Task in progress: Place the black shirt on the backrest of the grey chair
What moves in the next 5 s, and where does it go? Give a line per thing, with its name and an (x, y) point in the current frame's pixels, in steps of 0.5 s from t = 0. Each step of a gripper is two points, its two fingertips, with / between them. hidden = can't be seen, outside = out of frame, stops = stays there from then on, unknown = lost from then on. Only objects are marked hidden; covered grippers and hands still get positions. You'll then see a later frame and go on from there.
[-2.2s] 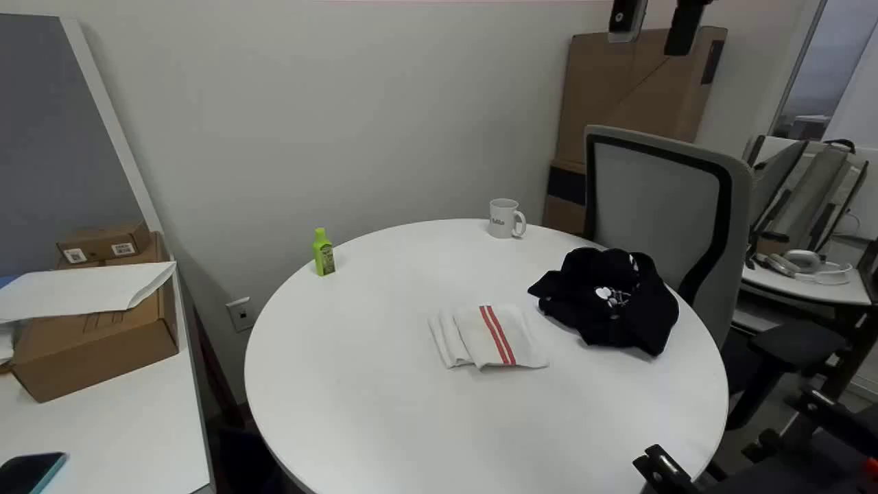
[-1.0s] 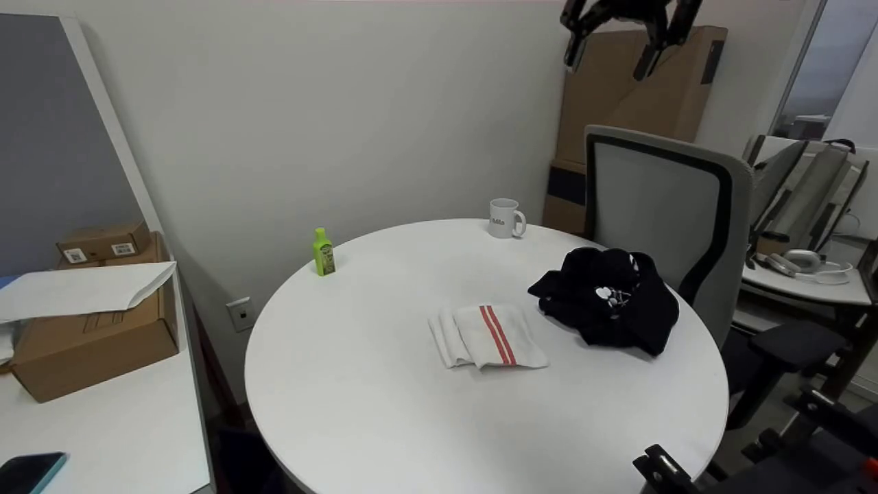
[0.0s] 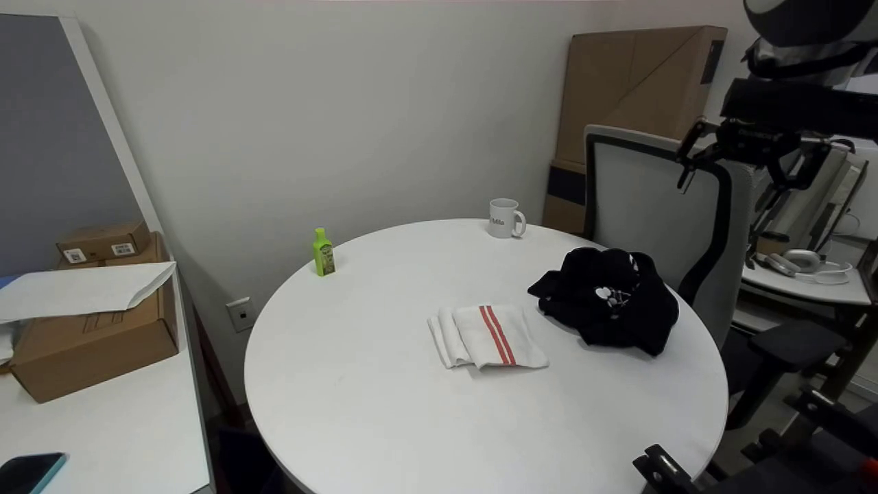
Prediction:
black shirt: (606, 299) (606, 299) (606, 299) (606, 299) (606, 299) (606, 299) (606, 299) (604, 296) (599, 288) (586, 254) (567, 199)
gripper: (753, 207)/(683, 191) (717, 212)/(654, 203) (704, 227)/(645, 222) (676, 259)/(620, 250) (668, 282)/(614, 271) (658, 291)/(608, 282) (651, 297)/(613, 291) (629, 293)/(620, 292) (619, 275)/(618, 275) (600, 199)/(599, 199) (581, 81)/(579, 80)

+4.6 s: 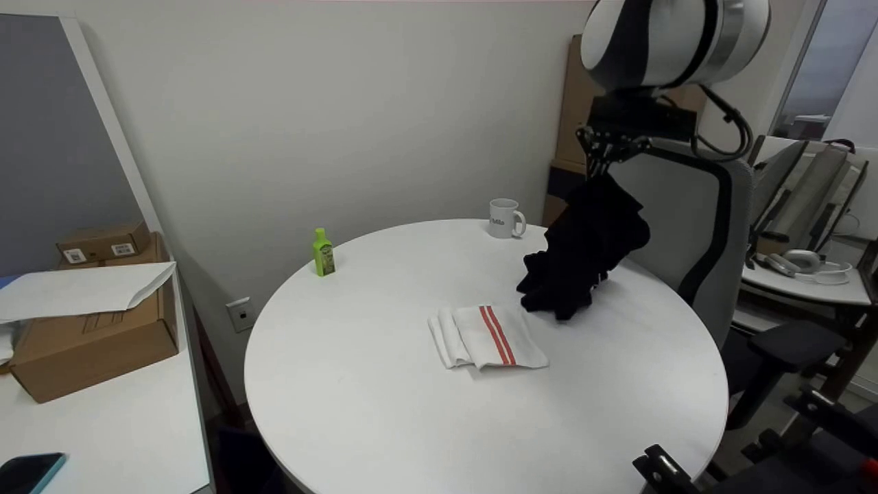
black shirt: (583, 247) (562, 188) (528, 147) (548, 125) (560, 116) (578, 128) (633, 118) (624, 178) (610, 193) stops
gripper: (595, 176)/(594, 176) (577, 57)/(575, 56) outside outside outside outside outside outside outside outside outside

